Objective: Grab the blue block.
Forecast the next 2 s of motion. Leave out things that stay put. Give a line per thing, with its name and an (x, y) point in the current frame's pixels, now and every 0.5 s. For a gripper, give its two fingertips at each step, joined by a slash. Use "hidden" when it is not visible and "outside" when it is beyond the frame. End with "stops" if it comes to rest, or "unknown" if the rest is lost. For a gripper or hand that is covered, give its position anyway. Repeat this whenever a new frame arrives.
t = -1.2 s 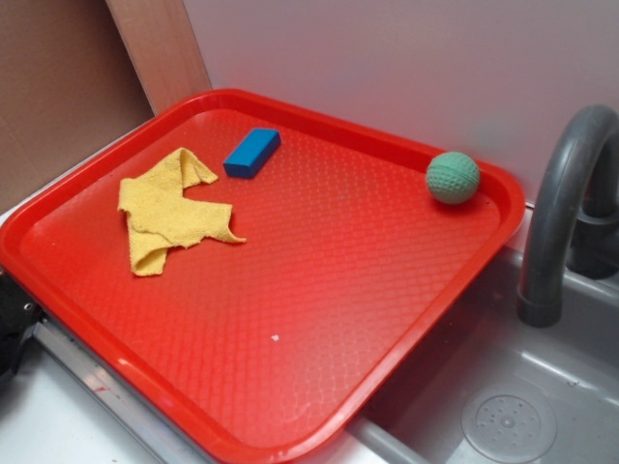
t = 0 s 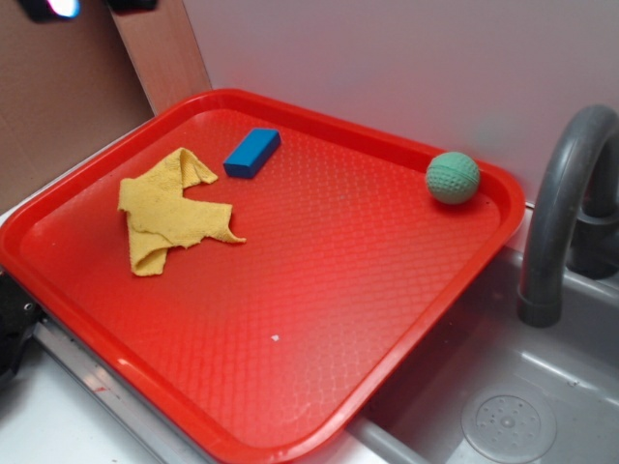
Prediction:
blue rectangular block: (252, 153) (252, 153) (252, 153) (260, 151) (225, 112)
robot's right gripper: (64, 27)/(129, 21) (189, 78)/(245, 70) (222, 144)/(275, 147) (236, 162)/(288, 167) (209, 127)/(252, 134)

